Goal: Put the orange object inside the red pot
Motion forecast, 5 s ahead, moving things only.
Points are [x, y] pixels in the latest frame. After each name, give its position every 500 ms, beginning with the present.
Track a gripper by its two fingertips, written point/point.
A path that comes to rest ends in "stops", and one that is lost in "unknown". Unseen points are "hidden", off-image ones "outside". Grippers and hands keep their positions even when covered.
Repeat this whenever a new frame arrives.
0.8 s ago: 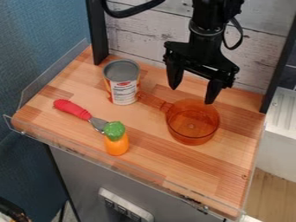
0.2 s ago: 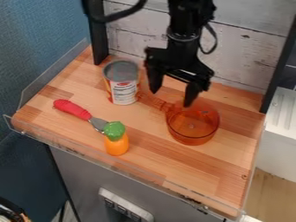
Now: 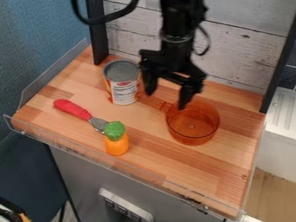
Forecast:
orange toy with green top: [116, 139] [116, 139] [116, 139] [115, 139] [125, 135] [149, 124] [173, 112] [192, 115] [195, 118] [197, 118] [198, 118]
black robot gripper: [149, 95]/[181, 109] [115, 109]/[142, 123] [109, 120]/[133, 133] [103, 131]/[123, 144] [109, 134]/[128, 145] [133, 122]/[154, 134] [157, 111]/[180, 122] [177, 114]/[200, 126] [181, 116]/[204, 128] [180, 115]/[207, 129] [178, 103]/[211, 117]

